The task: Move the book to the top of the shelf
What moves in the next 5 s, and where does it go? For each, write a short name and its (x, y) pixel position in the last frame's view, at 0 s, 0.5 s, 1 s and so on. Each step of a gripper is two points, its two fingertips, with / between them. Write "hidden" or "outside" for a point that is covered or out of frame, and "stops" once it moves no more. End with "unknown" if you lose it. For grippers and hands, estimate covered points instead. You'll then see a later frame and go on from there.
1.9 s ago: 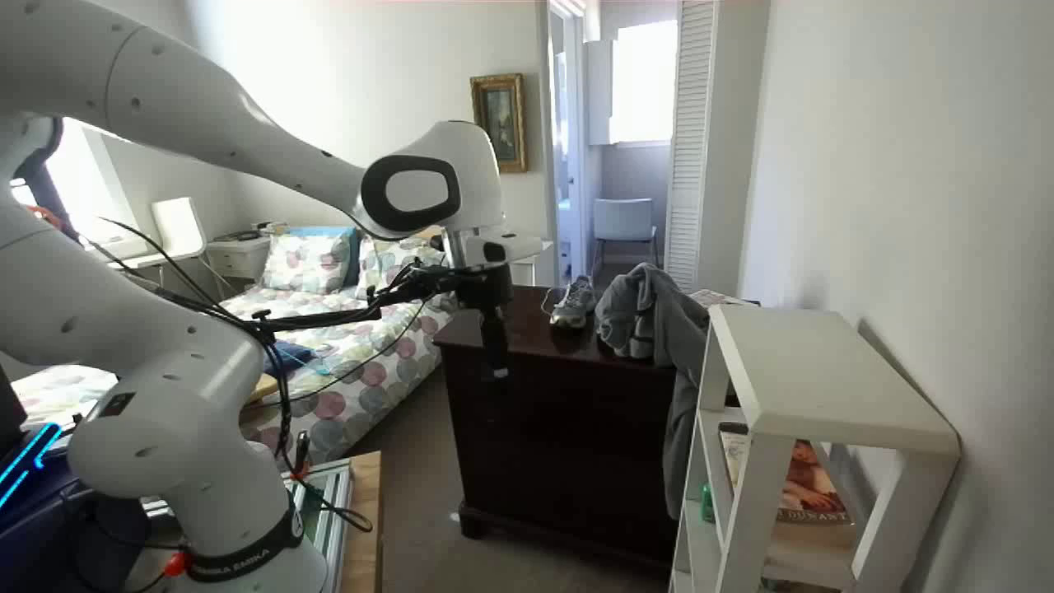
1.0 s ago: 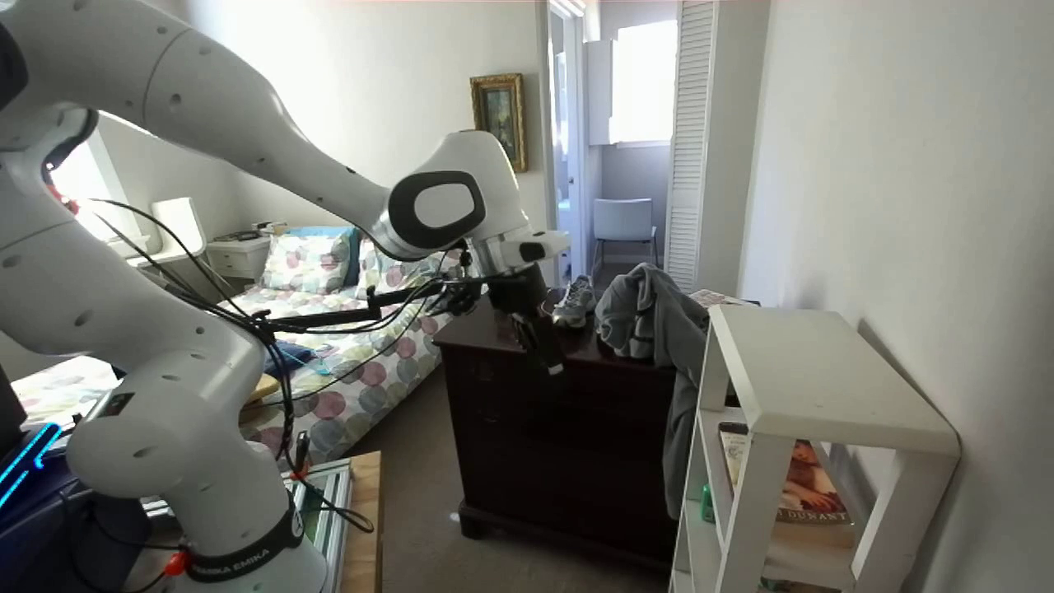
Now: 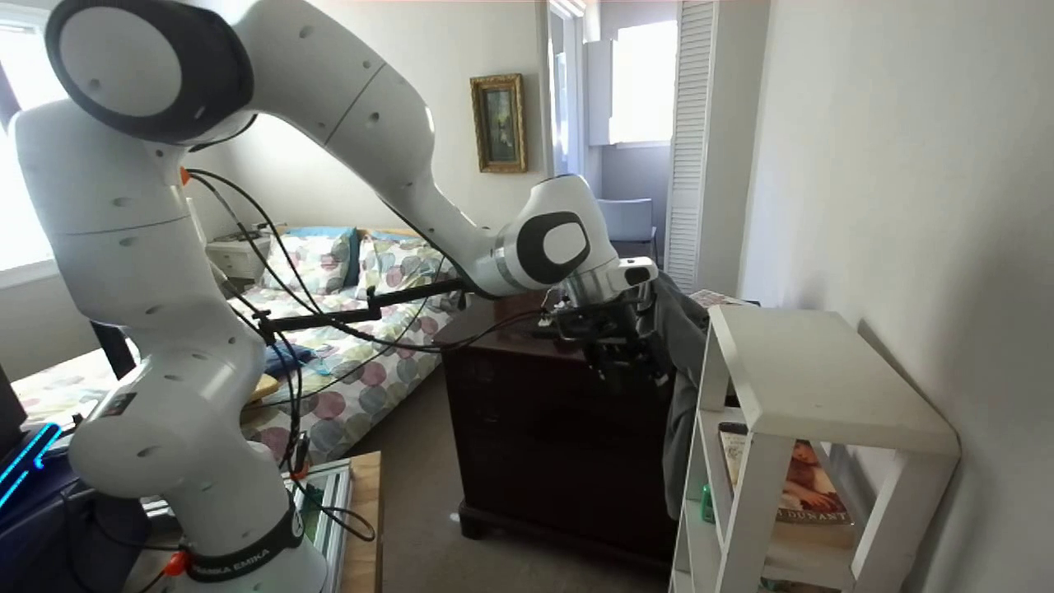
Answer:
thick paperback book: (787, 484) (787, 484) (787, 484) (787, 484) (787, 484) (787, 484) (787, 484) (783, 482) (756, 468) (748, 461) (748, 461)
gripper: (662, 397)/(619, 391) (677, 401)/(634, 402) (683, 404)/(643, 405) (698, 400)/(656, 408) (703, 417)/(661, 424) (724, 421)/(680, 427) (725, 432)/(681, 437) (724, 432)/(680, 434) (706, 417)/(664, 413) (701, 413)/(659, 409) (732, 402)/(692, 408)

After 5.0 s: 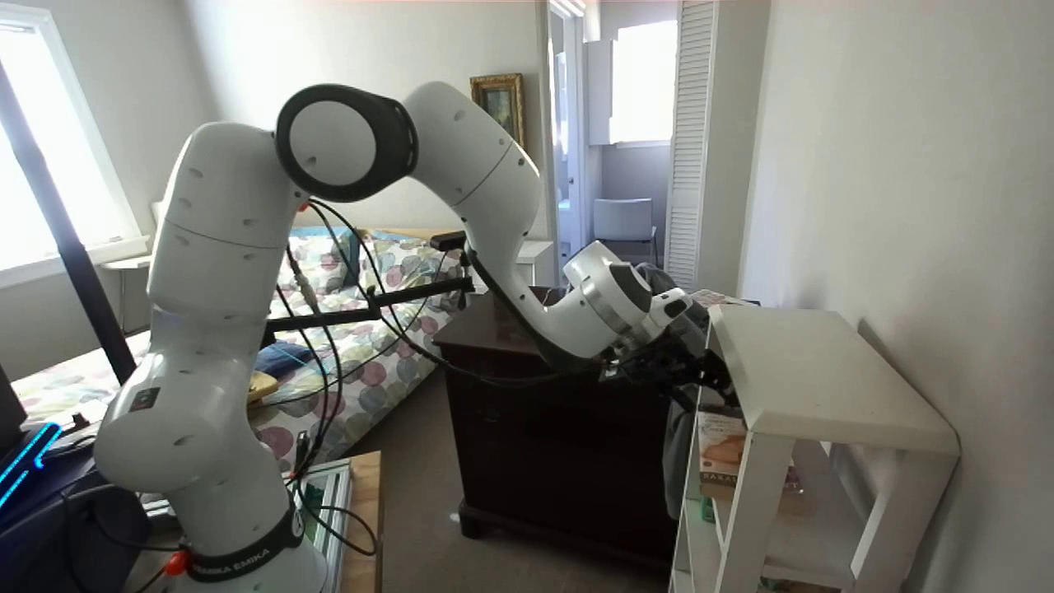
gripper: (732, 402)/(692, 408) (713, 422)/(676, 430) (712, 430)/(673, 438) (710, 433)/(670, 437) (709, 432)/(669, 434) (702, 426)/(662, 427) (713, 427)/(675, 432) (719, 429)/(685, 446) (713, 442)/(688, 456) (709, 450)/(697, 456) (709, 444)/(698, 451)

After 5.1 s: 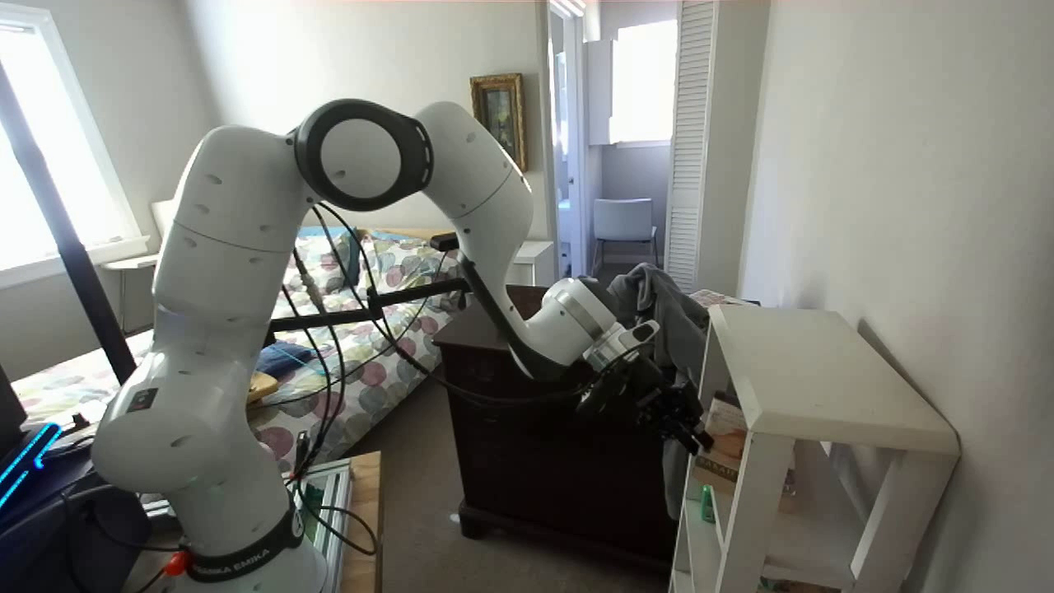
thick paperback book: (743, 453) (727, 453) (721, 450) (715, 446) (705, 434) (686, 410) (658, 383) (647, 340) (660, 285) (700, 254) (770, 271)
gripper: (709, 443)/(698, 449) (696, 428)/(685, 432) (687, 426)/(676, 427) (689, 423)/(679, 423) (690, 394)/(680, 395) (670, 379)/(660, 378) (642, 357)/(633, 355) (630, 308)/(620, 306) (644, 241)/(634, 243) (703, 186)/(690, 193) (777, 189)/(762, 202)

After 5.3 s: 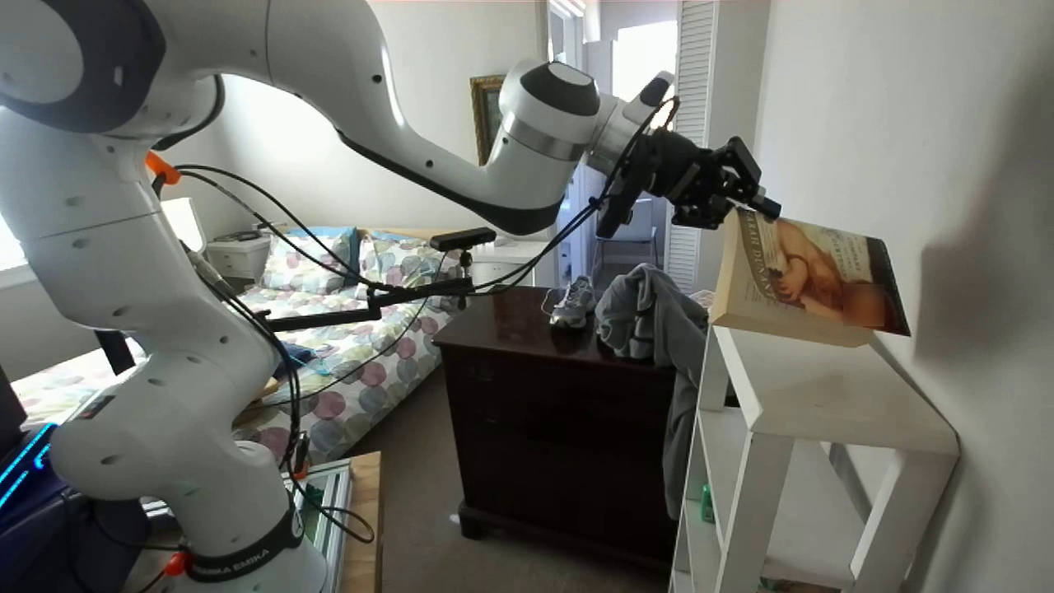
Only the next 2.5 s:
thick paperback book: (807, 280) (826, 316) (823, 321) (805, 344) stops
gripper: (777, 213)/(764, 225) (787, 254)/(773, 265) (780, 263)/(768, 272) (785, 272)/(759, 288) (790, 247)/(749, 267) (730, 253)/(702, 253)

